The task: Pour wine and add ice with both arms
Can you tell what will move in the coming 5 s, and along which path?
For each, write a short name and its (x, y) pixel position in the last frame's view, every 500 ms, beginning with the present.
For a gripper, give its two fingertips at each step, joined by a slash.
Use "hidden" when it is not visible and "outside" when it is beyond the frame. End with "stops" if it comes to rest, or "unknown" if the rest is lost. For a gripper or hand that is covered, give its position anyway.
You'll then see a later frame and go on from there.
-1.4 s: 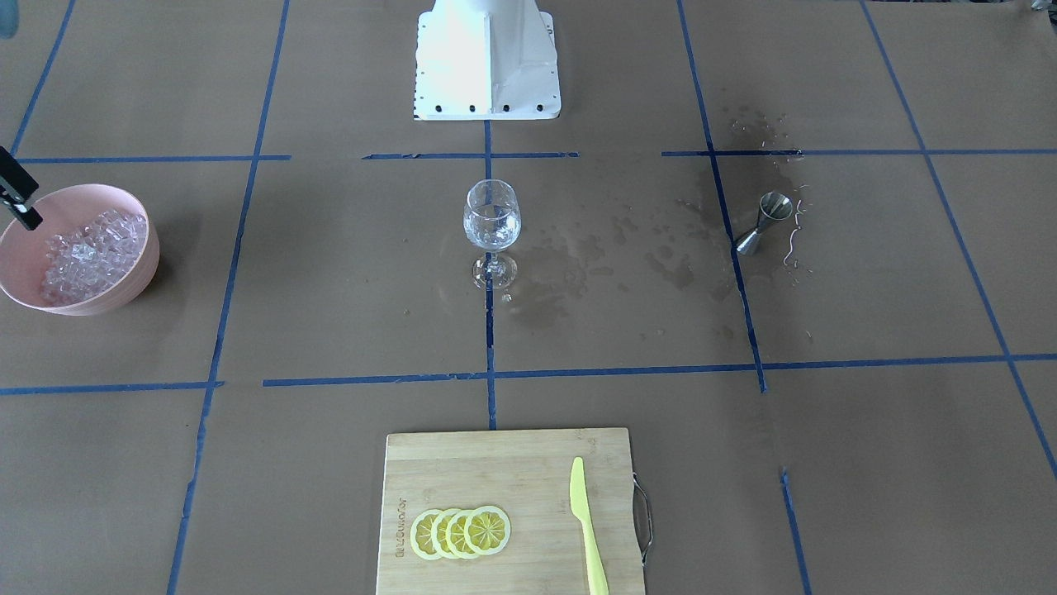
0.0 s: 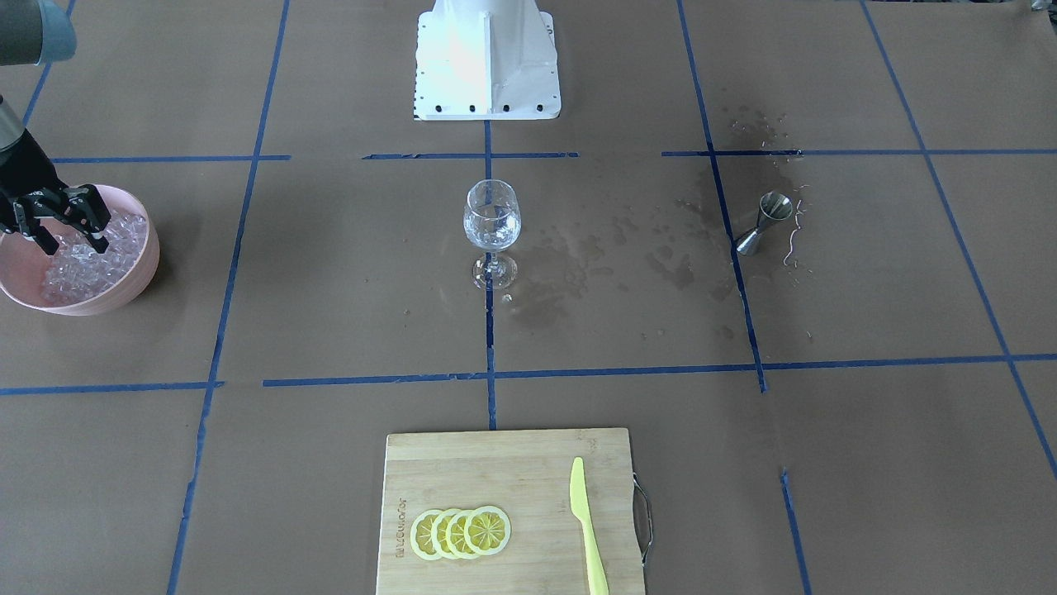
clear ice cube: (84, 253) (84, 253) (83, 243) (80, 226) (154, 213) (247, 202) (345, 195) (442, 188) (489, 193) (491, 207) (492, 221)
robot's right gripper: (108, 253)/(62, 254) (109, 253)/(75, 255) (101, 252)/(88, 253) (98, 231)/(84, 234) (152, 222)/(138, 225) (301, 192)/(285, 194) (435, 184)/(419, 185) (496, 187)/(481, 189) (503, 188)/(488, 189) (512, 188)/(476, 190) (498, 202)/(428, 204)

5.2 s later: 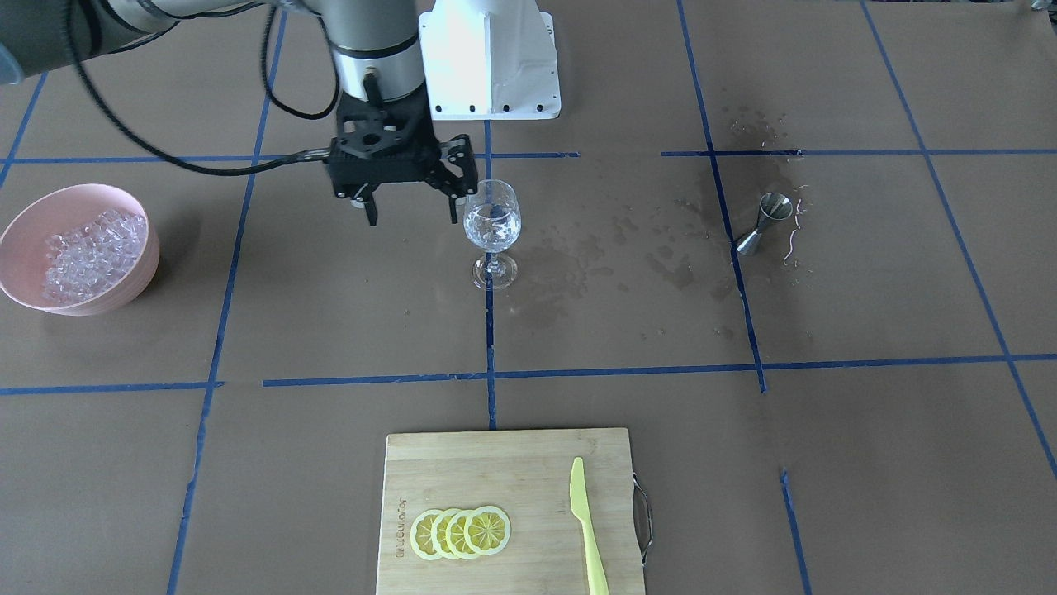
robot's right gripper: (455, 220)/(381, 223) (244, 270)/(157, 286) outside outside outside outside outside outside outside stops

